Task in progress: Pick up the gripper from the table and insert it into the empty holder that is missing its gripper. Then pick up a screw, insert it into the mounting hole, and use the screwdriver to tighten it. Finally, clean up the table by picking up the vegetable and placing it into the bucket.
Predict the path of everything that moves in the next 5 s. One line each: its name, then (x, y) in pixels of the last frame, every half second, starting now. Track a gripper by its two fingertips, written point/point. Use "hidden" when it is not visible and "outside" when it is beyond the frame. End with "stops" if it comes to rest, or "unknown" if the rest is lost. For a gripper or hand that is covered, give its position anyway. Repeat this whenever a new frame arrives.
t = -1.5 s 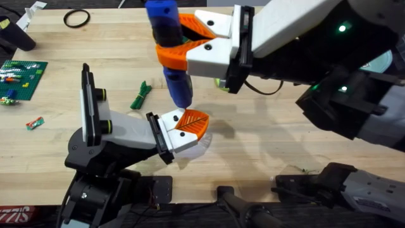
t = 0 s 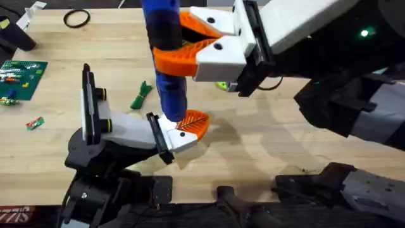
right gripper: (154, 52)/(161, 18) (156, 46)/(163, 14) (152, 42)/(160, 11) (151, 44)/(158, 14) (152, 46)/(159, 16) (151, 42)/(158, 13) (154, 40)/(161, 10) (155, 42)/(162, 13) (154, 44)/(161, 15) (151, 48)/(158, 20) (150, 47)/(157, 19)

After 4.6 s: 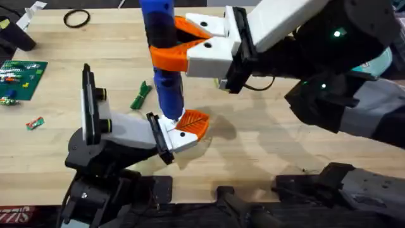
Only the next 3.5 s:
right gripper: (150, 49)/(157, 21) (150, 47)/(157, 19) (153, 44)/(160, 16) (155, 42)/(162, 14) (155, 42)/(162, 15) (156, 43)/(162, 17) (156, 43)/(162, 18) (154, 45)/(160, 19)

